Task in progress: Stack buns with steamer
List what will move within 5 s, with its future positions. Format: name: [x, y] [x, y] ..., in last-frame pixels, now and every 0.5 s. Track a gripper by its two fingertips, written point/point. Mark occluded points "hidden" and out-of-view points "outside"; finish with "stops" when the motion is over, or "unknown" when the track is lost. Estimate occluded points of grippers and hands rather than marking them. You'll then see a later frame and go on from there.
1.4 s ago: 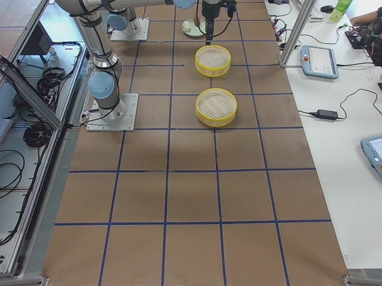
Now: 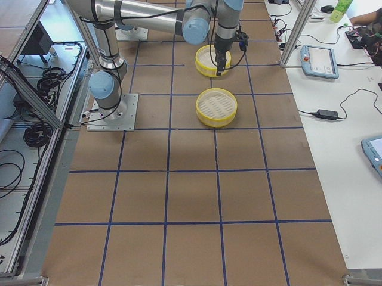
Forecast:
yellow steamer basket: [216, 107] [216, 107] [216, 107] [216, 107] [216, 107] [218, 102] [221, 96] [223, 88] [222, 75] [222, 64] [217, 58]
left gripper: outside outside [190, 26]/[193, 25] [187, 27]/[190, 26] [191, 26]/[194, 25] [199, 31]/[202, 30] [208, 37]/[211, 37] [213, 39]/[216, 39] [210, 31]/[214, 31] [208, 23]/[211, 23] [201, 23]/[205, 22]
right gripper: [218, 76]/[219, 72] [221, 95]/[222, 91] [222, 112]/[223, 108] [219, 123]/[220, 119] [218, 123]/[218, 121] [219, 118]/[220, 115] [222, 111]/[222, 108] [223, 102]/[223, 99] [221, 89]/[221, 87] [218, 77]/[219, 75] [213, 70]/[214, 67]

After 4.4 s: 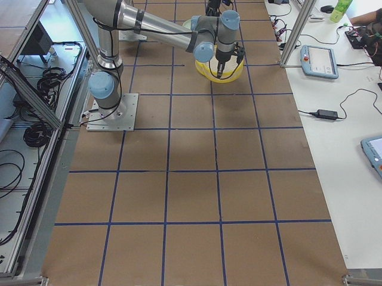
yellow steamer basket: [222, 64] [218, 59] [214, 53] stops
left gripper: [208, 23]/[212, 23] [202, 23]/[205, 22] [196, 22]/[199, 21] [197, 19]/[201, 19] [199, 17]/[203, 16] [209, 20]/[212, 20] [214, 23]/[218, 22] [220, 25]/[223, 24] [224, 25]/[227, 24] [225, 21]/[228, 20] [227, 16]/[230, 16]
right gripper: [219, 78]/[220, 76] [214, 70]/[214, 68] [208, 63]/[209, 61] [211, 65]/[211, 62] [213, 66]/[213, 63] [212, 61]/[213, 58] [205, 42]/[205, 39] stops

